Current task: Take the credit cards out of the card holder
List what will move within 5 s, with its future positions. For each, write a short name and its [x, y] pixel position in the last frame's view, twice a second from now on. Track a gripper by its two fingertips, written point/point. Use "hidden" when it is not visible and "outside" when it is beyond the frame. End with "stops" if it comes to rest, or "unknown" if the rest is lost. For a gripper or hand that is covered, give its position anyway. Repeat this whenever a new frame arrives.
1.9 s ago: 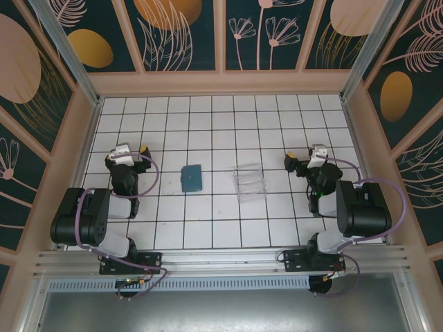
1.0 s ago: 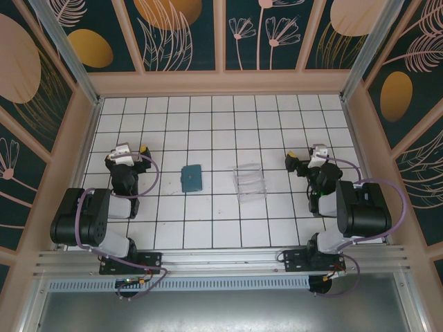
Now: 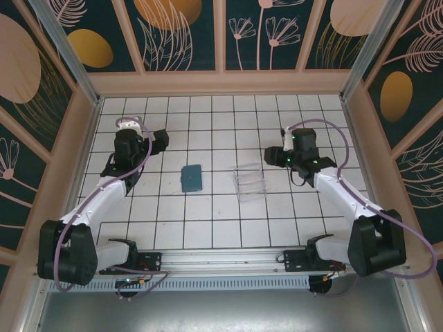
teal card holder: [192, 178] [192, 178] [192, 178] [192, 178] [192, 179] [192, 181] [199, 190] [213, 197] [214, 195] [215, 193] [216, 192]
clear acrylic card stand: [250, 183] [250, 183] [249, 180] [242, 167] [235, 154] stops
robot's left gripper: [140, 137]/[162, 132] [149, 147]/[170, 142] [149, 148]/[170, 143] [154, 152]/[174, 147] [180, 158]/[200, 158] [182, 166]/[199, 166] [191, 176]/[206, 177] [207, 182]/[222, 183] [202, 174]/[218, 174] [191, 180]/[206, 179] [193, 190]/[204, 189]
robot's right gripper: [268, 153]/[281, 153] [260, 167]/[266, 167] [261, 169]/[263, 169] [256, 158]/[256, 158] [247, 141]/[248, 141] [245, 141]/[251, 141] [251, 136]/[259, 137] [247, 161]/[255, 162] [235, 176]/[242, 177] [223, 190]/[231, 190] [221, 194]/[229, 194]

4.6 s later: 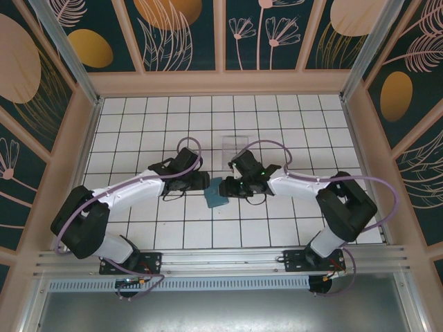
teal card holder: [215, 192] [216, 191] [217, 191] [217, 191] [215, 191] [217, 194] [219, 198] stops
robot's left gripper: [191, 182]/[205, 181] [196, 190]/[207, 189] [204, 194]/[212, 193] [207, 191]/[212, 190] [208, 177]/[216, 176] [209, 171]/[217, 174] [212, 177]/[216, 185] [216, 182]/[219, 192] [216, 193]/[218, 203] stops
robot's right gripper: [221, 193]/[229, 193] [221, 193]/[229, 194] [219, 195]/[226, 196] [221, 195]/[224, 196] [219, 194]/[221, 195] [222, 197]/[224, 197] [224, 200]/[226, 200] stops

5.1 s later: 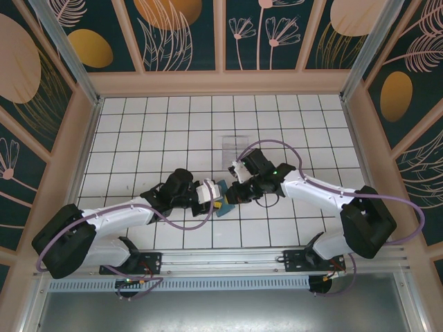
robot's left gripper: [218, 193]/[220, 203] [219, 194]/[220, 199] [220, 191]/[221, 195] [211, 182]/[217, 190] [215, 183]/[226, 183] [213, 192]/[218, 192] [212, 195]/[217, 195] [214, 190]/[215, 190] [216, 186]/[217, 186] [215, 185]/[215, 185] [211, 187]/[211, 187]
robot's right gripper: [227, 201]/[228, 201] [228, 200]/[229, 199] [233, 196]/[234, 196] [237, 198]/[238, 198] [235, 197]/[236, 197] [234, 197]/[235, 197] [233, 198]/[234, 198] [232, 200]/[240, 202] [226, 197]/[240, 202] [228, 197]/[241, 202] [236, 200]/[241, 201]

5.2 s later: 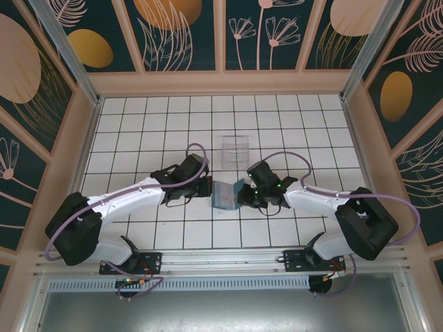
teal card holder: [227, 194] [224, 196] [221, 194] [219, 191] [218, 195] [218, 202] [219, 204] [218, 204] [222, 205] stops
pale pink credit card: [226, 196] [223, 197] [220, 195] [216, 193] [215, 196] [216, 203] stops
robot's left gripper: [209, 187]/[209, 187] [197, 191]/[204, 192] [192, 182]/[200, 182] [192, 178]/[200, 177] [193, 174]/[200, 173] [201, 185]/[206, 184] [203, 189]/[207, 188] [201, 180]/[204, 180] [209, 187]/[212, 187] [212, 193]/[215, 192] [208, 200]/[210, 199]
robot's right gripper: [239, 200]/[242, 201] [237, 200]/[238, 200] [231, 199]/[232, 199] [224, 193]/[224, 193] [220, 191]/[220, 192] [228, 206]/[229, 206] [231, 195]/[240, 196] [214, 187]/[218, 188] [225, 204]/[228, 205] stops

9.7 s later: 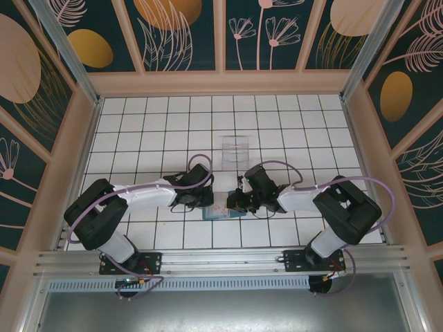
pale pink credit card: [219, 205] [222, 204] [228, 203] [237, 190] [244, 160] [242, 146] [237, 149] [236, 154] stops
robot's left gripper: [207, 201]/[210, 201] [207, 201]/[210, 201] [206, 201]/[209, 200] [204, 202]/[207, 202] [202, 201]/[207, 200] [201, 201]/[207, 201] [201, 201]/[206, 200] [200, 201]/[206, 200] [200, 200]/[205, 200] [199, 200]/[205, 200] [194, 195]/[198, 194]
robot's right gripper: [227, 206]/[227, 206] [230, 205]/[230, 205] [234, 205]/[234, 205] [239, 197]/[240, 197] [251, 161]/[251, 161] [248, 151]/[248, 151] [242, 151]/[242, 151] [241, 157]/[241, 157] [240, 157]/[241, 151] [237, 146]/[238, 138] [225, 152]/[230, 149]

